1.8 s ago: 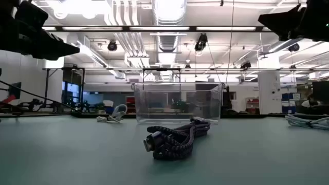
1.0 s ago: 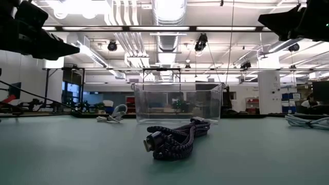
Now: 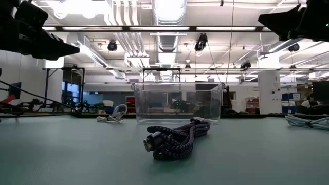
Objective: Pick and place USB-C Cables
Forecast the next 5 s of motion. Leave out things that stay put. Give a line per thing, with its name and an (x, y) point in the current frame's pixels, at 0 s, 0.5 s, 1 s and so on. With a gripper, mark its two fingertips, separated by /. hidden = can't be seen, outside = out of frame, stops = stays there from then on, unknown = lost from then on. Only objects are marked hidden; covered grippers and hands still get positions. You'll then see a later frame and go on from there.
robot's left gripper: (76, 53)/(76, 53) (76, 53)/(76, 53) (76, 53)/(76, 53) (74, 53)/(74, 53) (74, 50)/(74, 50) (77, 29)/(77, 29) outside outside outside stops
robot's right gripper: (254, 26)/(253, 27) (254, 26)/(253, 27) (254, 26)/(253, 27) (254, 27)/(253, 28) (254, 27)/(253, 28) (254, 27)/(253, 29) (256, 20)/(255, 22) (253, 10)/(252, 13) (234, 9)/(234, 12) (219, 5)/(219, 7) outside/(201, 1)

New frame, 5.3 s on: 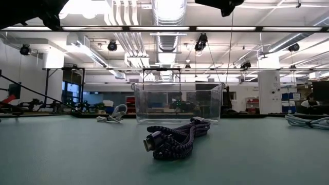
robot's right gripper: outside outside/(184, 2) (176, 11)/(175, 14) (178, 17)/(176, 19) (191, 39)/(187, 41) (202, 62)/(194, 63) (209, 88)/(187, 86) (206, 105)/(181, 101) (209, 134)/(183, 127) (209, 139)/(182, 132) (206, 139)/(184, 134)

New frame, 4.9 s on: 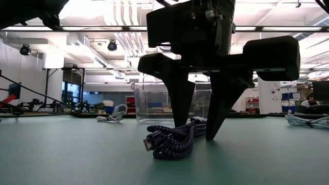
dark purple braided USB-C cable: (176, 139) (173, 138) (170, 137) (166, 131) (158, 108) (151, 85) (149, 58) (161, 55) (167, 63) (171, 69) (174, 74)
robot's right gripper: (207, 139)/(183, 133) (201, 139)/(186, 135) (196, 137)/(188, 135) (193, 137)/(192, 136) (190, 124)/(189, 124) (162, 86)/(161, 86) (145, 50)/(145, 50) (167, 60)/(167, 60) (172, 67)/(172, 67) (175, 70)/(175, 70) (179, 78)/(179, 78)

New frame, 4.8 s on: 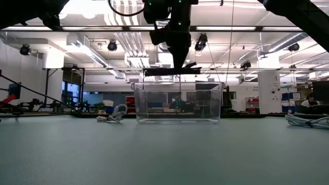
dark purple braided USB-C cable: (173, 71) (176, 78) (179, 89) (176, 92) (178, 96) (178, 98) (176, 100) (174, 101) (175, 103) stops
robot's right gripper: (178, 75)/(178, 75) (179, 81)/(179, 81) (182, 92)/(182, 92) (179, 93)/(179, 93) (182, 101)/(182, 101) (180, 98)/(180, 98) (179, 103)/(179, 103) (176, 103)/(176, 103) (177, 105)/(177, 105) (179, 109)/(179, 109) (178, 109)/(178, 109)

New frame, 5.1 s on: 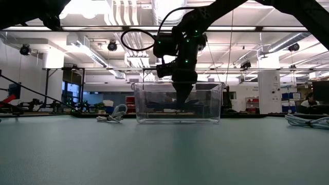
dark purple braided USB-C cable: (175, 106) (175, 106) (175, 117) stops
robot's right gripper: (178, 109)/(178, 109) (178, 109)/(178, 109) (178, 108)/(178, 107) (172, 77)/(173, 77) (166, 56)/(167, 57) (176, 51)/(177, 54) (209, 72)/(210, 74) (255, 91)/(256, 92) (298, 101)/(300, 101) (308, 103)/(313, 103) (300, 107)/(309, 106)

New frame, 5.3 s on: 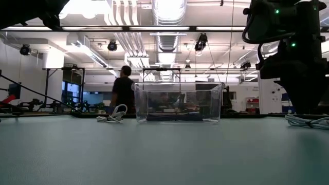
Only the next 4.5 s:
light blue bundled USB-C cable: (309, 122) (309, 122) (309, 122) (307, 121) (301, 116) (274, 92) (242, 64) (215, 29) (205, 15) (207, 13)
robot's right gripper: (303, 114)/(312, 112) (305, 121)/(315, 120) (307, 129)/(315, 128) (307, 128)/(308, 128) (300, 122)/(301, 122) (292, 101)/(292, 101) (240, 66)/(239, 67) (204, 18)/(203, 19) (200, 11)/(199, 11) (204, 10)/(203, 11)

